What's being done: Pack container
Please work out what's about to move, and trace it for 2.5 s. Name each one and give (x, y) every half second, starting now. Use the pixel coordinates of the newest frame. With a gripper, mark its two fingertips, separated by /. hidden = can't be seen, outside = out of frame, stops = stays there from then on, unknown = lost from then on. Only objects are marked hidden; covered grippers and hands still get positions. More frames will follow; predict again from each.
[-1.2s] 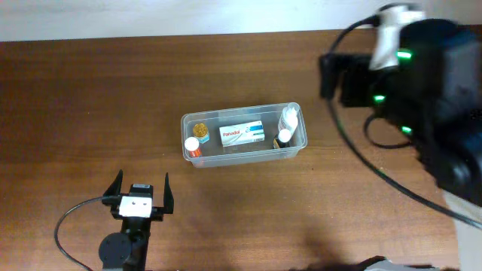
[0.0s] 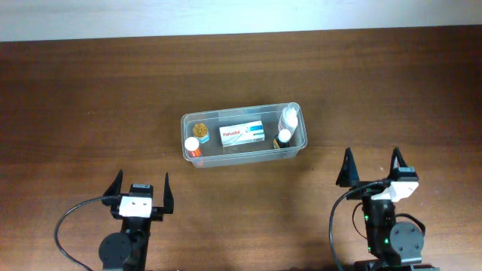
robot's right gripper: (349, 149)/(389, 150) (343, 160)/(380, 162) (340, 164)/(377, 164) stops

